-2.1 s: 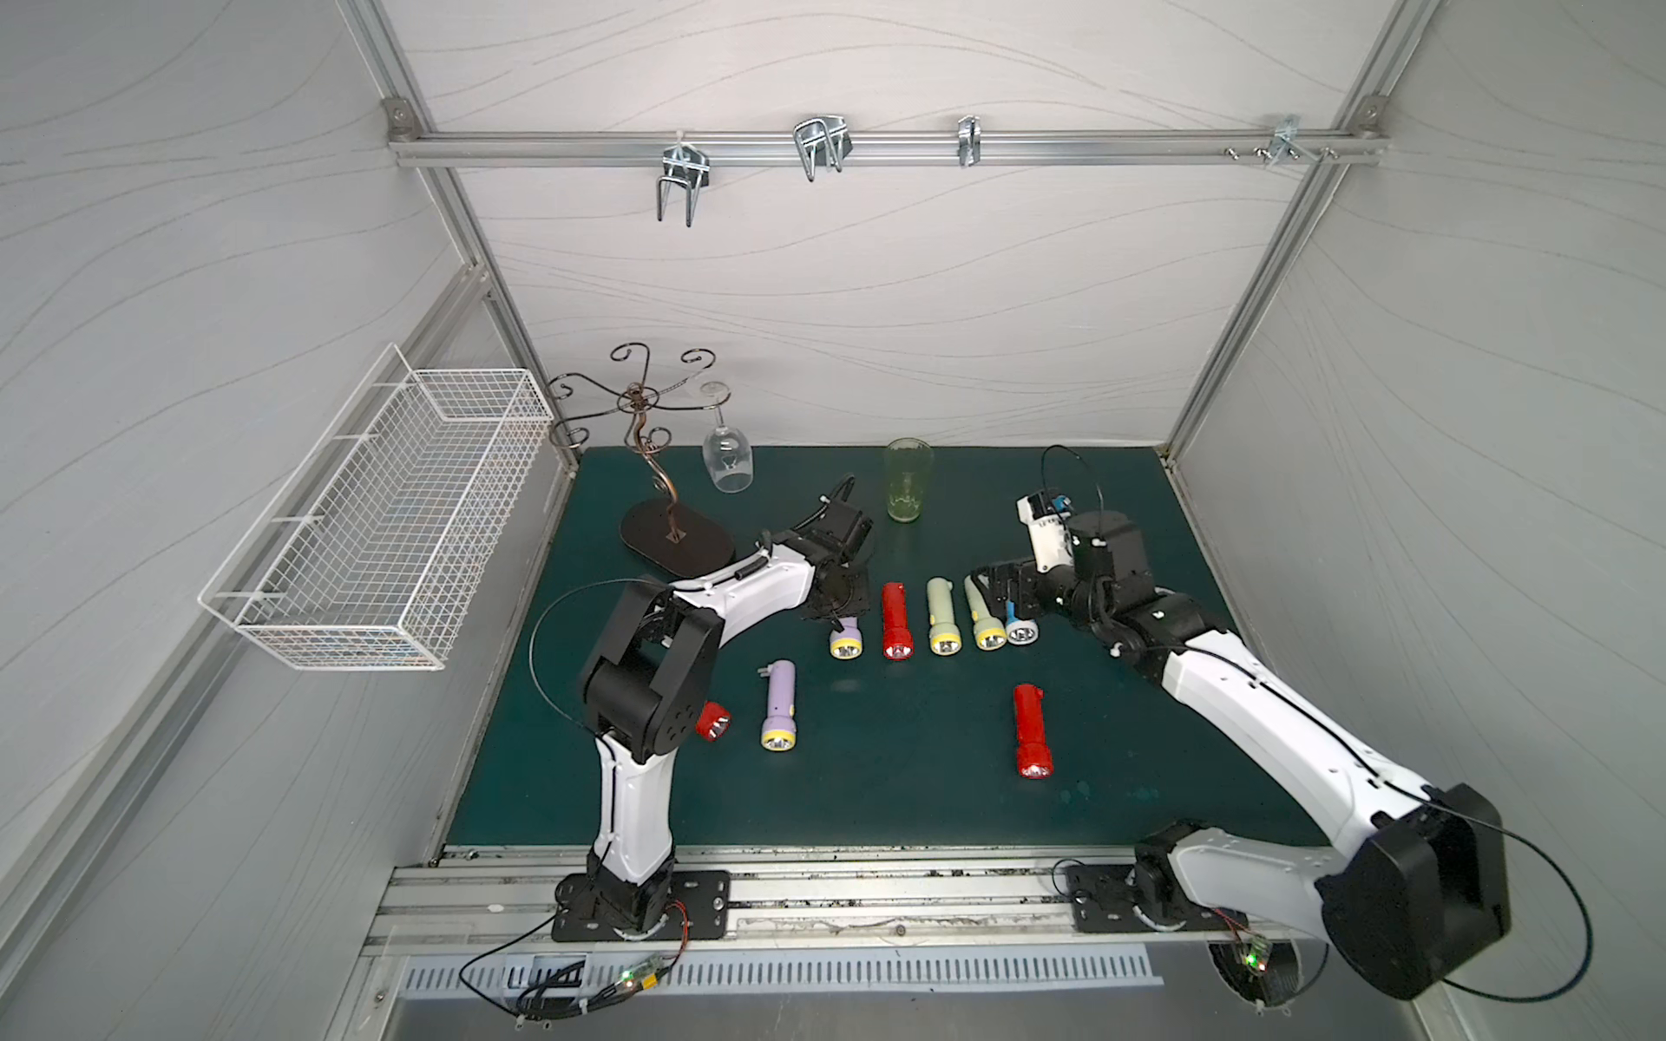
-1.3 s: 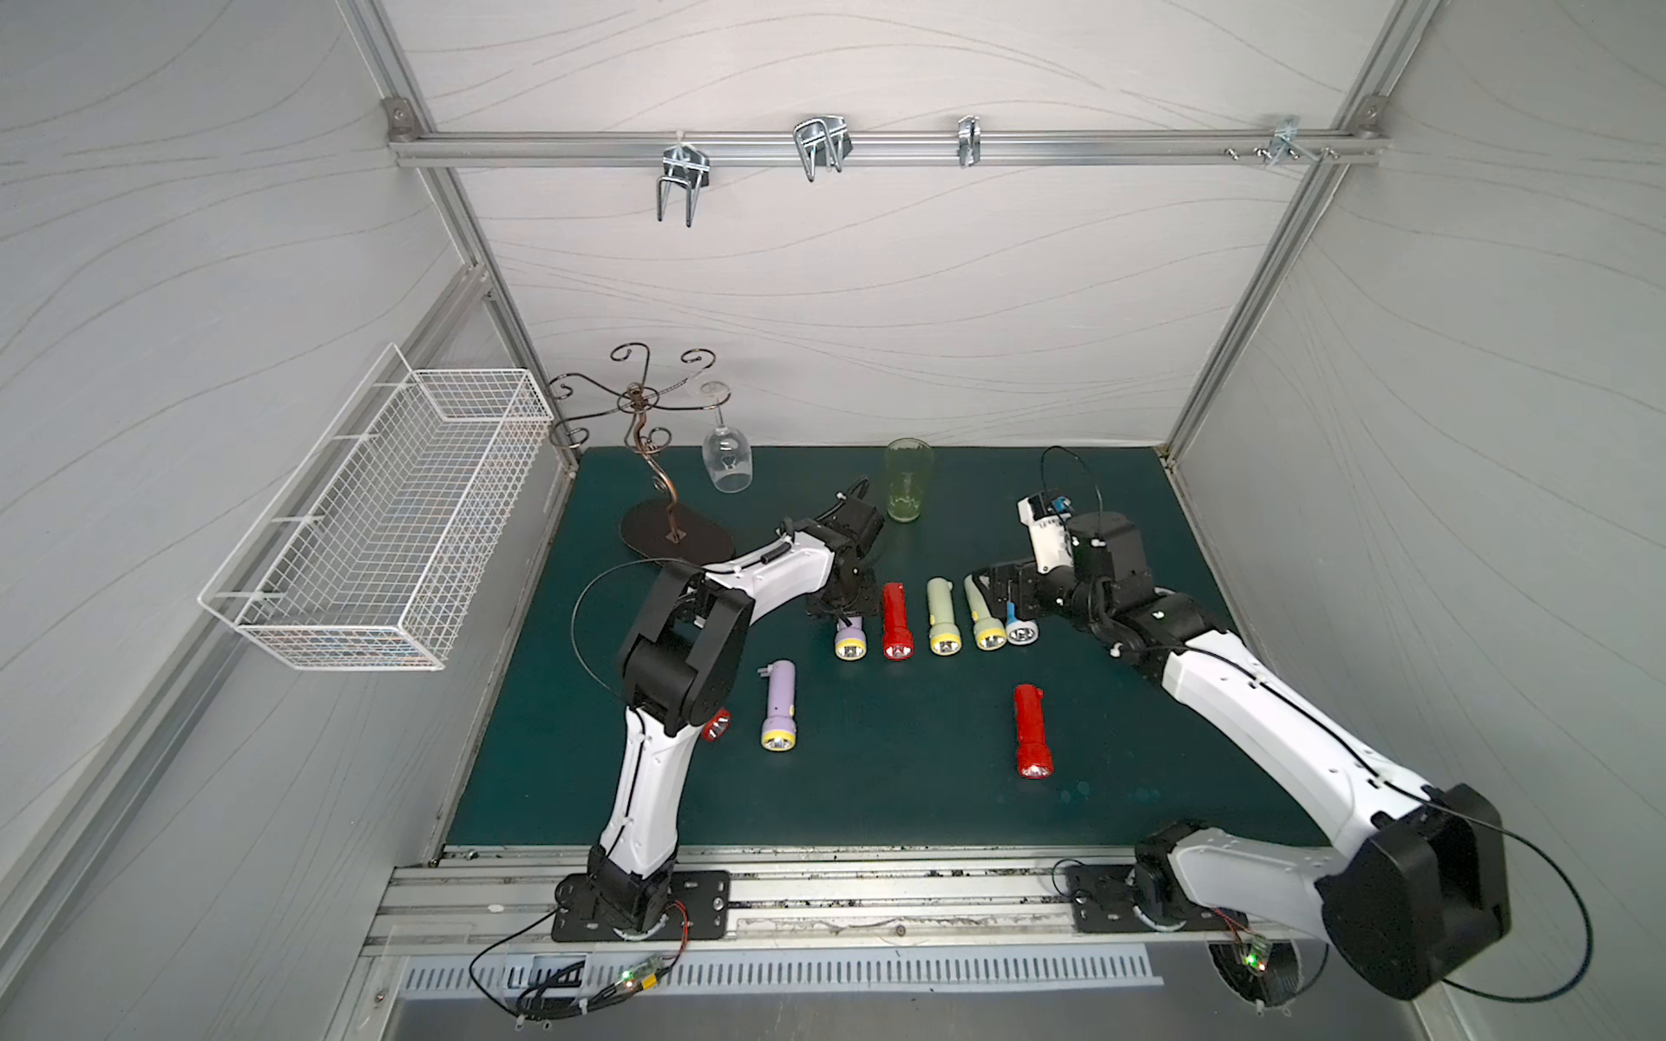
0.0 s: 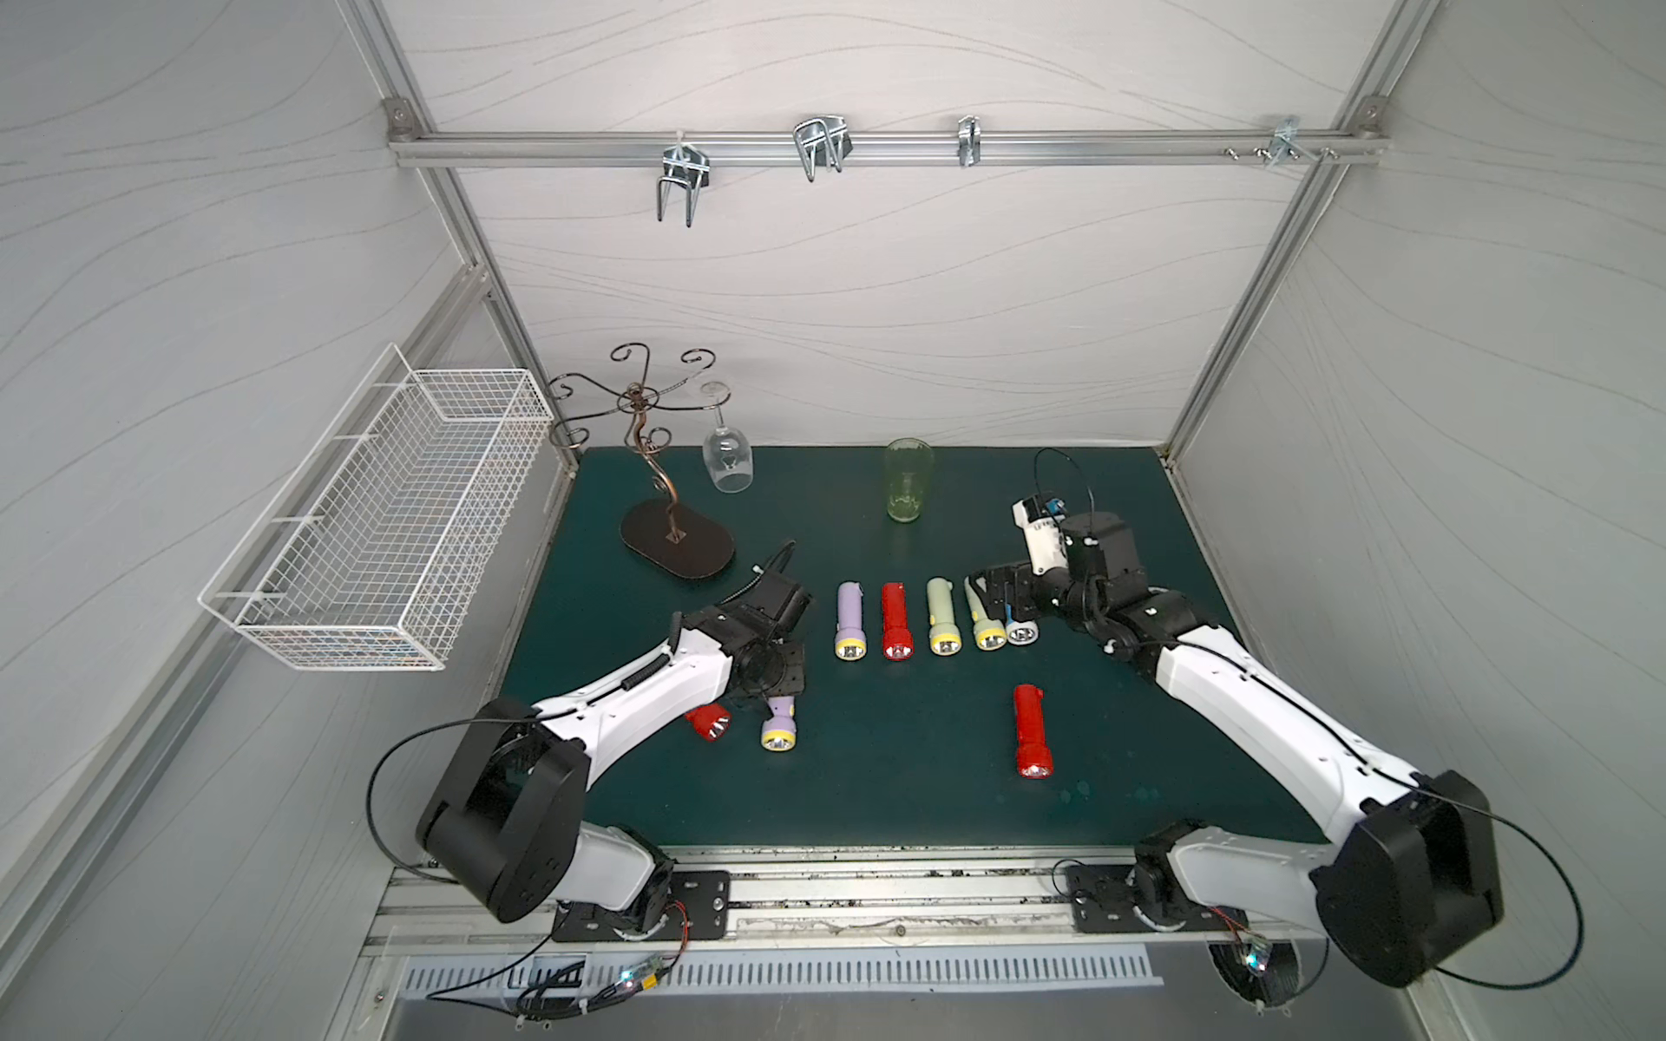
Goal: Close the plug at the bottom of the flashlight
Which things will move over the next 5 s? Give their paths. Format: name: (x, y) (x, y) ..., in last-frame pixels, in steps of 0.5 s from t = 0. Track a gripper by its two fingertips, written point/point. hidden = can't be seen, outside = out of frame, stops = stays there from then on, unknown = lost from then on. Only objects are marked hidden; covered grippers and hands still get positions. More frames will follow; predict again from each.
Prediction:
purple flashlight with yellow head: (778, 705) (778, 705) (787, 695) (809, 654) (852, 616) (868, 614) stops
left gripper: (758, 692)/(802, 690) (765, 700)/(797, 697) (772, 687)/(803, 687) (798, 647)/(828, 647) (848, 612)/(873, 614) (868, 611)/(886, 624) stops
right gripper: (971, 575)/(989, 614) (971, 575)/(989, 614) (970, 576)/(989, 614) (965, 575)/(986, 611) (951, 559)/(972, 594) (939, 549)/(963, 580) (922, 561)/(947, 592) (911, 568)/(935, 602) stops

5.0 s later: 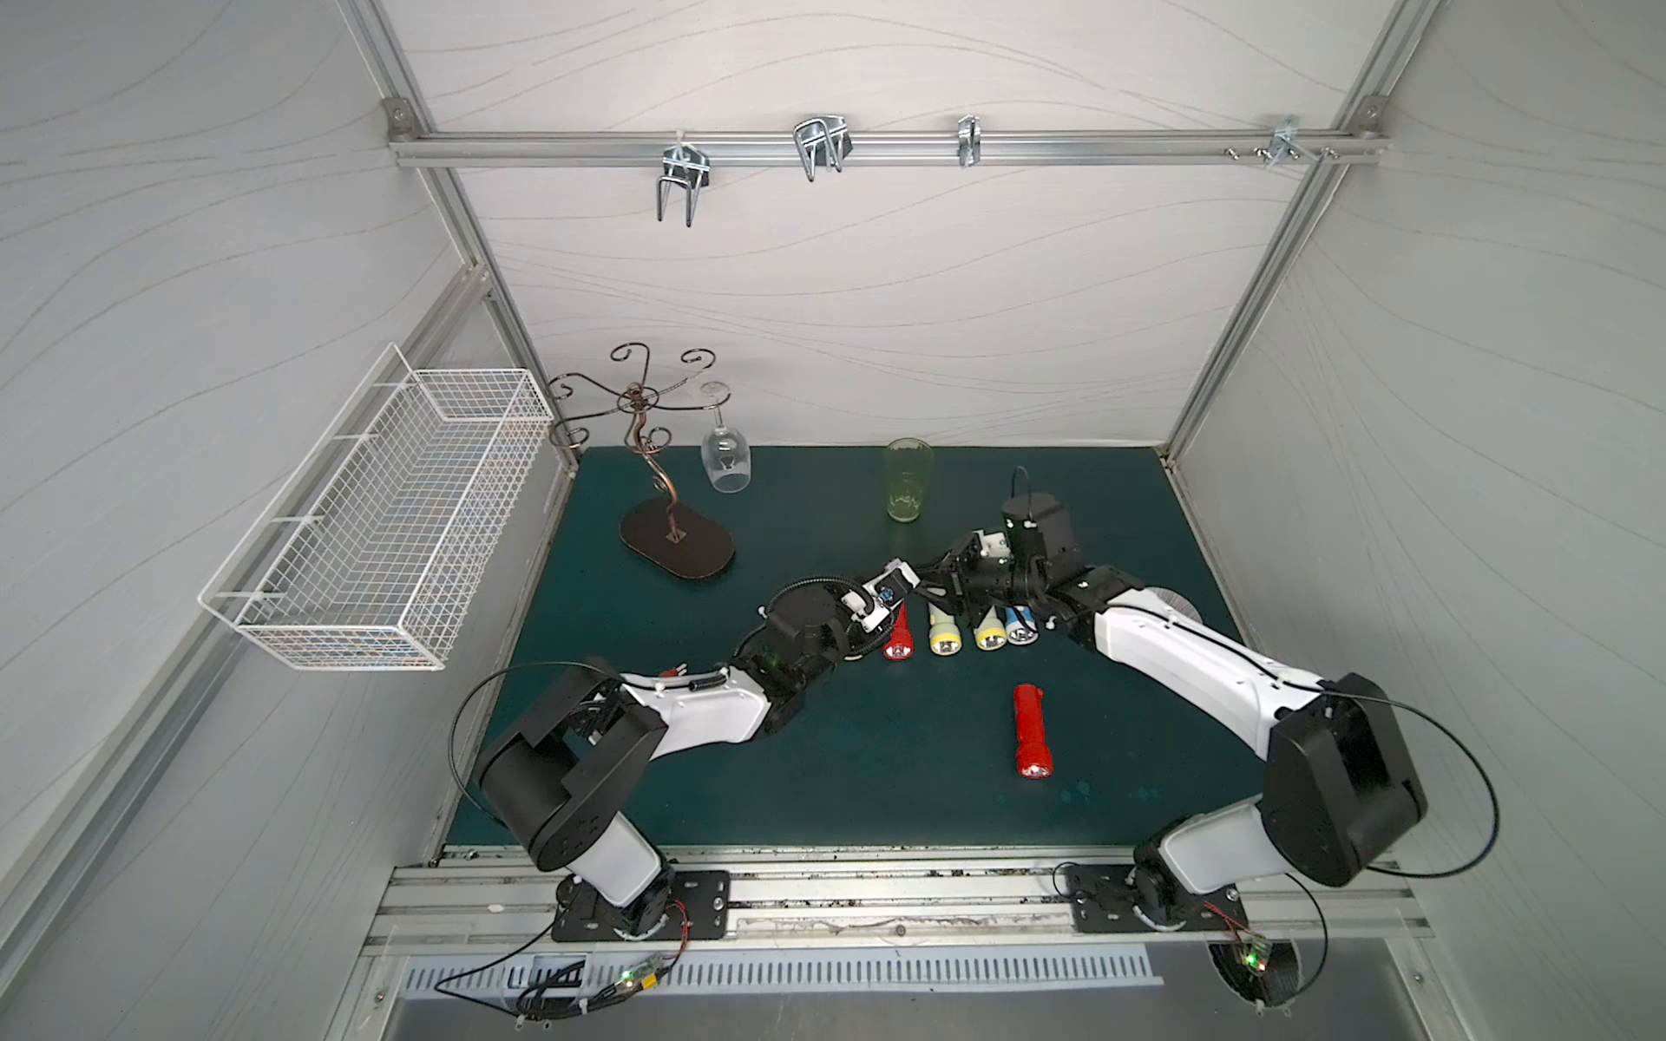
purple flashlight with yellow head: (875, 612) (875, 612) (870, 606) (841, 598) (807, 618) stops
left gripper: (875, 606)/(893, 619) (875, 606)/(894, 619) (869, 602)/(889, 613) (834, 594)/(861, 601) (796, 612)/(826, 615) (783, 616)/(815, 616) (786, 613)/(817, 613) (785, 604)/(822, 604) (766, 609)/(811, 606) (724, 646)/(769, 633) (673, 694)/(715, 663)
right gripper: (908, 570)/(924, 596) (919, 582)/(929, 596) (940, 578)/(951, 590) (961, 552)/(975, 569) (959, 552)/(975, 573) (966, 569)/(984, 591) (972, 570)/(990, 593) stops

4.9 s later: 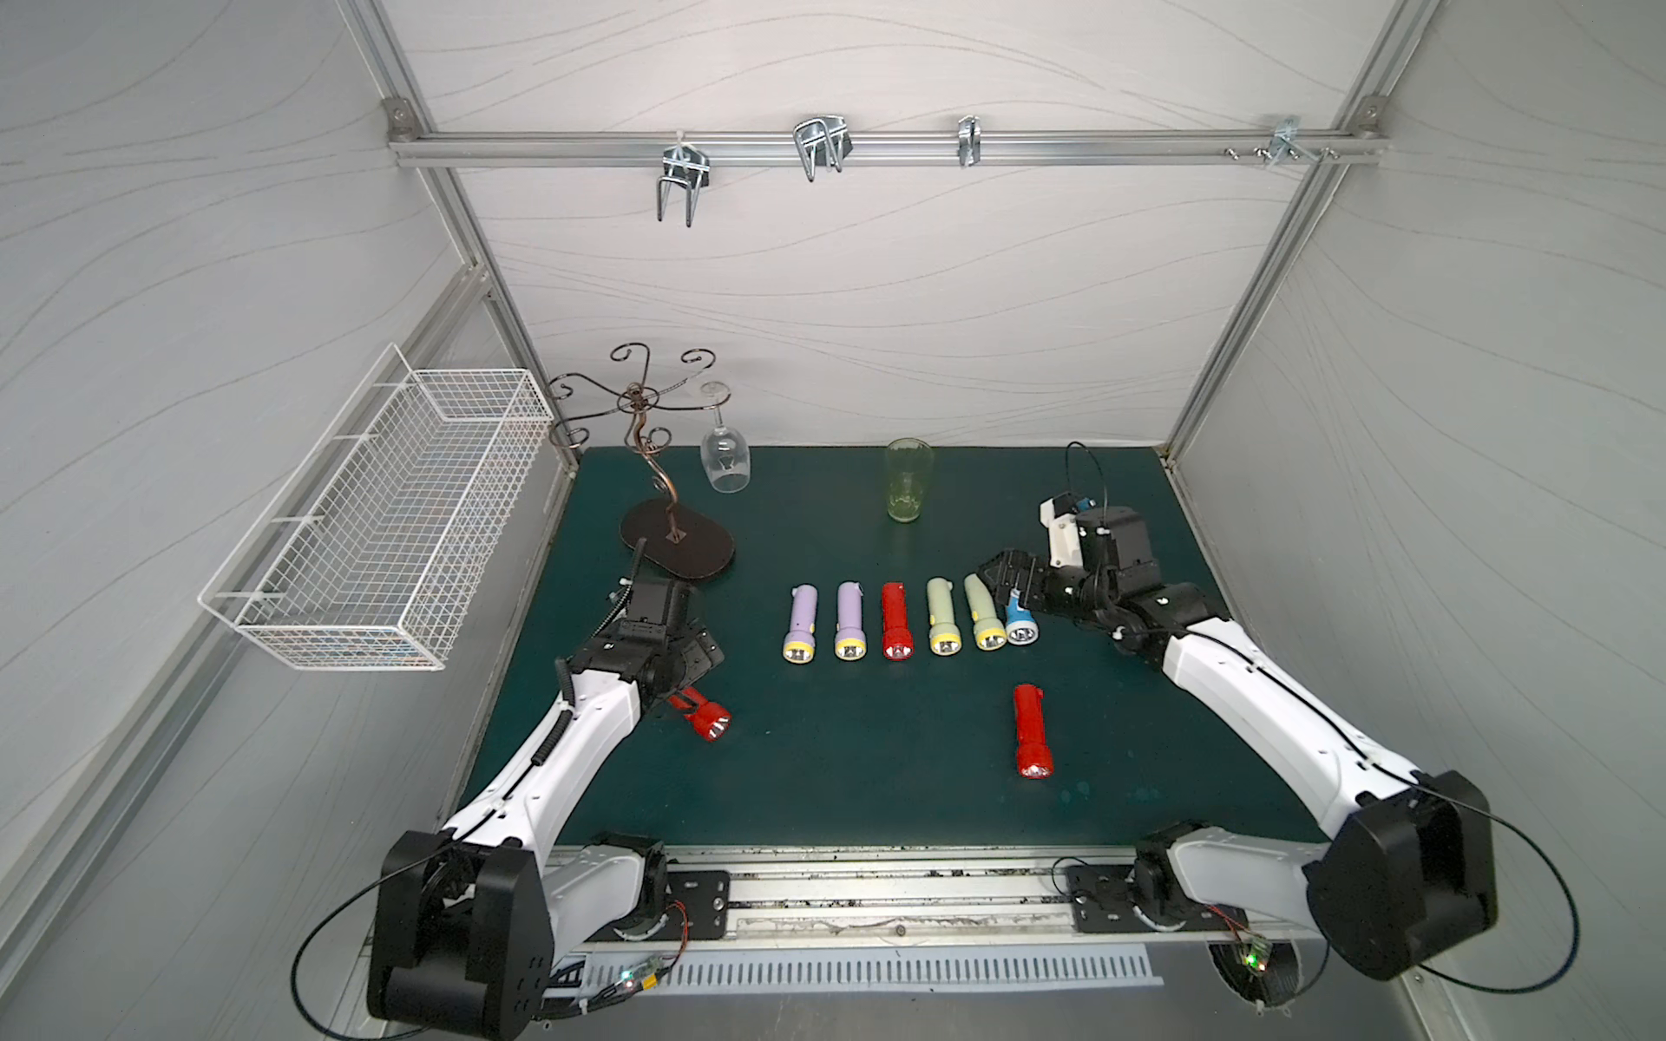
red flashlight: (692, 705) (692, 705) (692, 705) (716, 677) (783, 629) (842, 595) (876, 601) (909, 605) (911, 586) stops
left gripper: (674, 690)/(719, 658) (666, 713)/(700, 679) (675, 711)/(700, 686) (701, 681)/(727, 661) (773, 631)/(800, 624) (836, 594)/(862, 598) (875, 598)/(891, 606) (912, 599)/(919, 612) (919, 573)/(924, 586) stops
right gripper: (979, 570)/(997, 593) (979, 570)/(997, 593) (979, 570)/(997, 593) (973, 567)/(992, 590) (963, 555)/(983, 579) (954, 547)/(974, 570) (951, 550)/(967, 568) (947, 551)/(959, 566) (934, 534)/(940, 544) stops

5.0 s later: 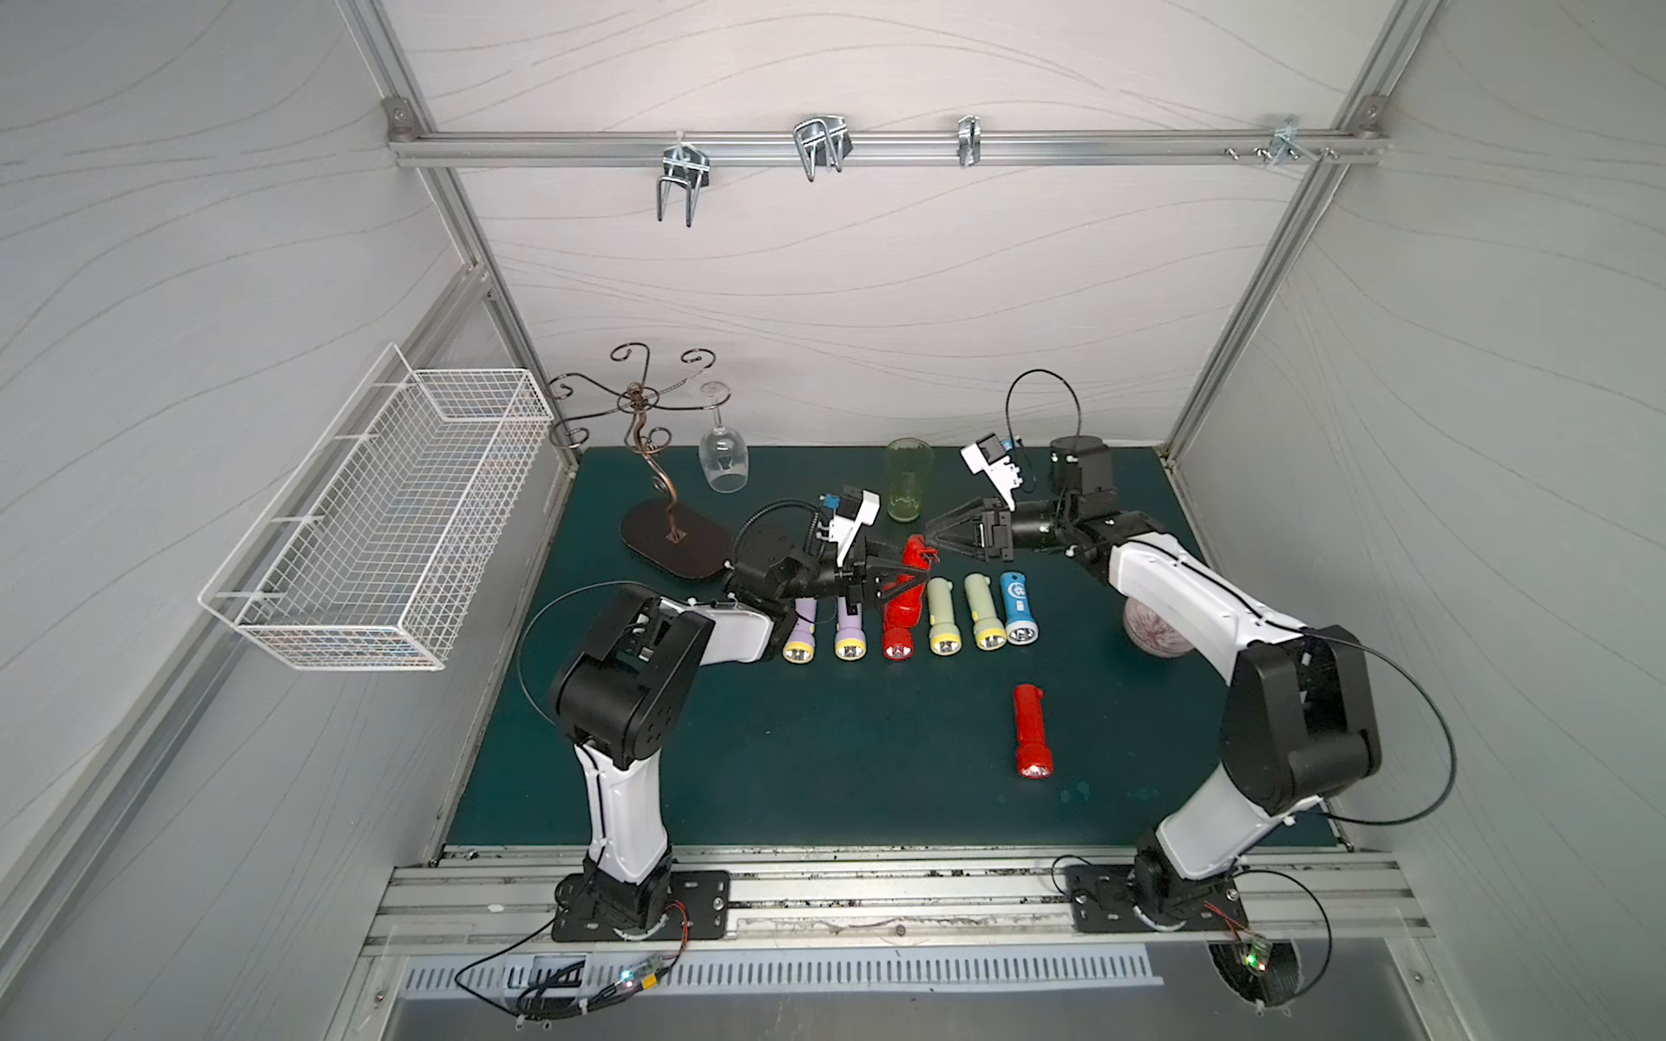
red flashlight: (911, 583) (908, 584) (906, 590) (906, 597) (907, 602) (909, 604) (911, 606) (911, 603) (911, 602) (906, 653) (912, 718)
left gripper: (919, 570)/(924, 583) (918, 571)/(921, 585) (914, 578)/(919, 593) (914, 586)/(919, 599) (914, 589)/(920, 602) (917, 591)/(922, 604) (919, 591)/(924, 604) (919, 588)/(924, 601) (921, 588)/(924, 601) (916, 643)/(917, 661) (914, 705)/(925, 717)
right gripper: (924, 531)/(929, 541) (918, 535)/(923, 545) (912, 541)/(918, 551) (909, 547)/(917, 558) (911, 549)/(919, 560) (912, 548)/(920, 559) (913, 547)/(921, 557) (916, 545)/(924, 556) (925, 548)/(933, 561) (953, 561)/(966, 583) (969, 574)/(990, 607)

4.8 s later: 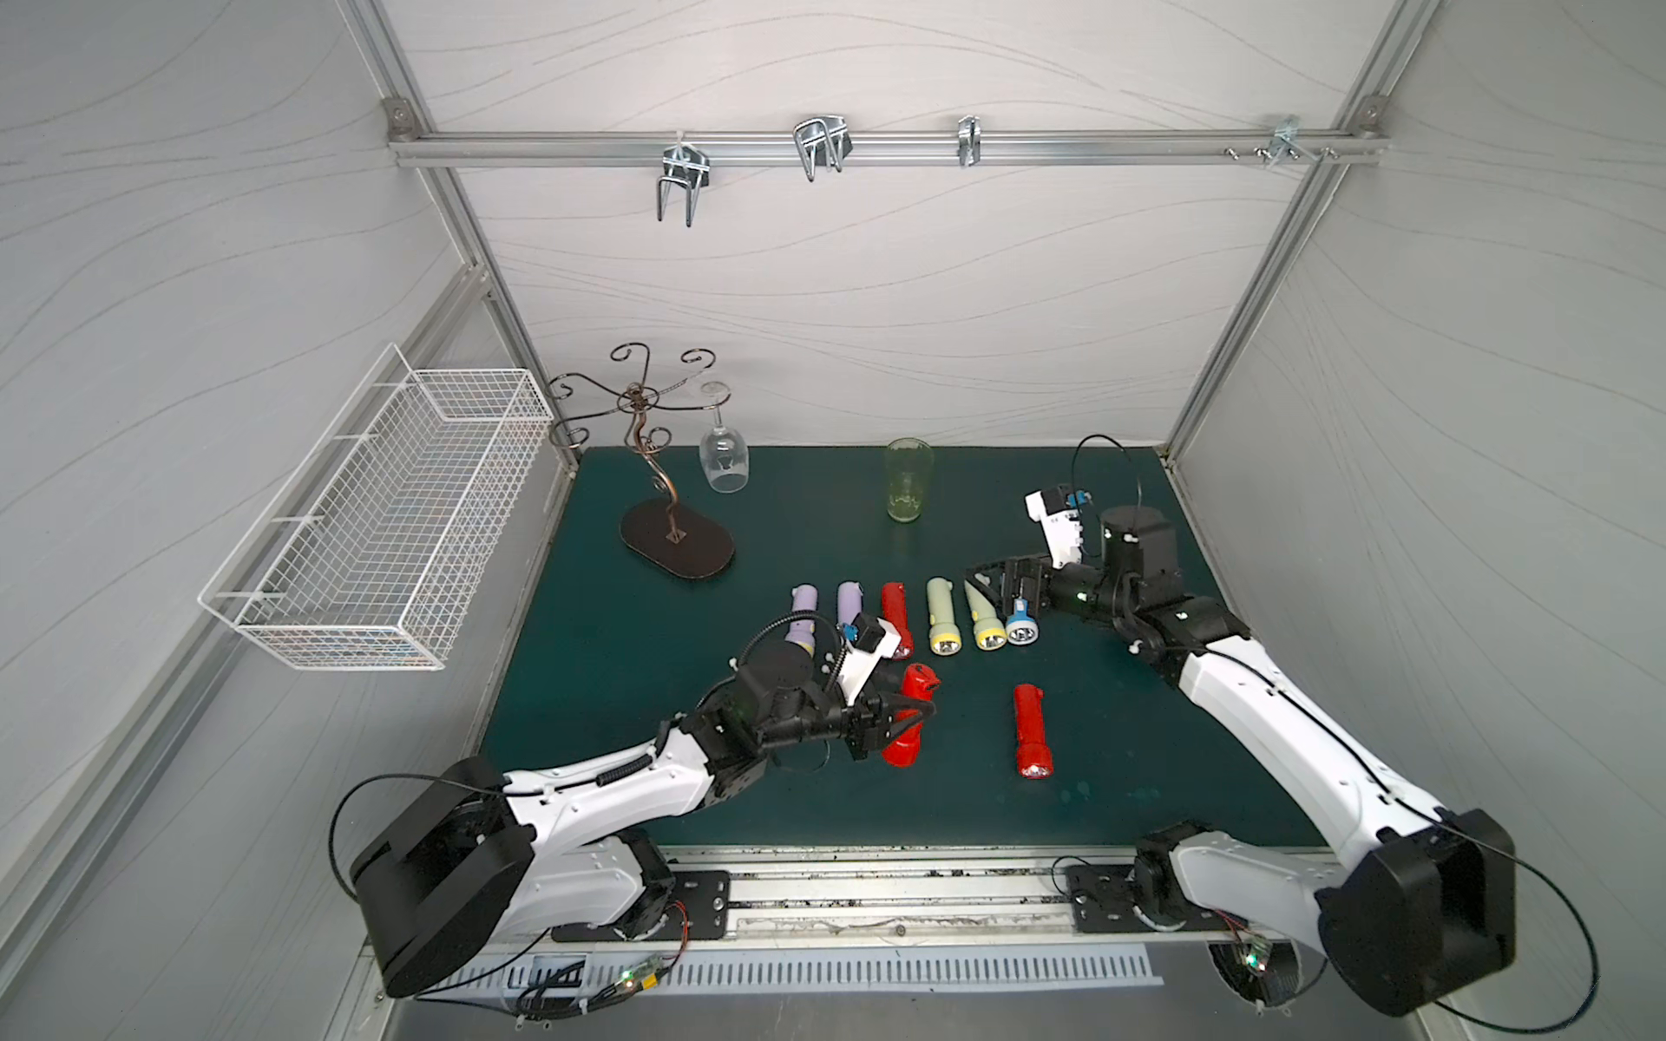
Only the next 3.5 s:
left gripper: (919, 703)/(919, 723) (906, 708)/(934, 708) (900, 722)/(933, 722) (896, 725)/(934, 725) (888, 718)/(933, 718) (821, 646)/(860, 634) (711, 613)/(741, 599) (672, 624)/(699, 617)
right gripper: (966, 573)/(987, 606) (974, 575)/(994, 609) (981, 571)/(1000, 607) (994, 574)/(1010, 610) (1015, 586)/(1026, 621) (1040, 606)/(1048, 637) stops

